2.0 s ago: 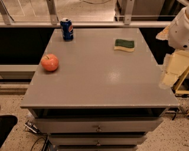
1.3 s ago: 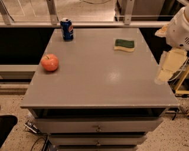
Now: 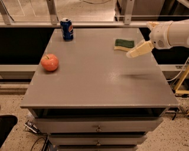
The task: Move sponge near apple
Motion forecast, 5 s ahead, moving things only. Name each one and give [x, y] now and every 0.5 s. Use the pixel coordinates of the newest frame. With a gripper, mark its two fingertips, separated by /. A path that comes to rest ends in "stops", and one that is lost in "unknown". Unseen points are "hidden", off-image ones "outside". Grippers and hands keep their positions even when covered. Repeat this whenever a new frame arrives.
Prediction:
green and yellow sponge: [124, 45] [124, 45] [124, 45] [124, 45] [124, 45] [124, 45] [120, 46] [118, 46] stops
robot gripper: [128, 55]/[147, 24] [127, 54]/[146, 25] [124, 52]/[142, 25] [121, 49]/[136, 26] [120, 51]/[133, 30] [120, 54]/[131, 37] [120, 54]/[126, 41] [119, 51]/[124, 42] stops

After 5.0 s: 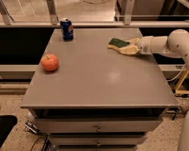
green and yellow sponge: [119, 45] [119, 45] [119, 45] [119, 44] [119, 40] [118, 38] [116, 42] [106, 54] [92, 63] [80, 69] [72, 71]
robot gripper: [119, 51]/[124, 42] [119, 51]/[124, 42] [119, 51]/[124, 42] [119, 50]/[124, 41] [120, 46]/[125, 37] [119, 44]/[125, 33] [117, 50]/[123, 37] [108, 61]/[112, 48] [96, 70]/[98, 55] [85, 75]/[85, 60] [79, 77]/[76, 62]

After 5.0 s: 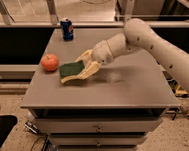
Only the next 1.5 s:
green and yellow sponge: [72, 71] [69, 73] [68, 73] [67, 72]
robot gripper: [79, 77]/[76, 62] [76, 78]/[72, 63] [75, 77]/[70, 63] [73, 77]/[68, 62]

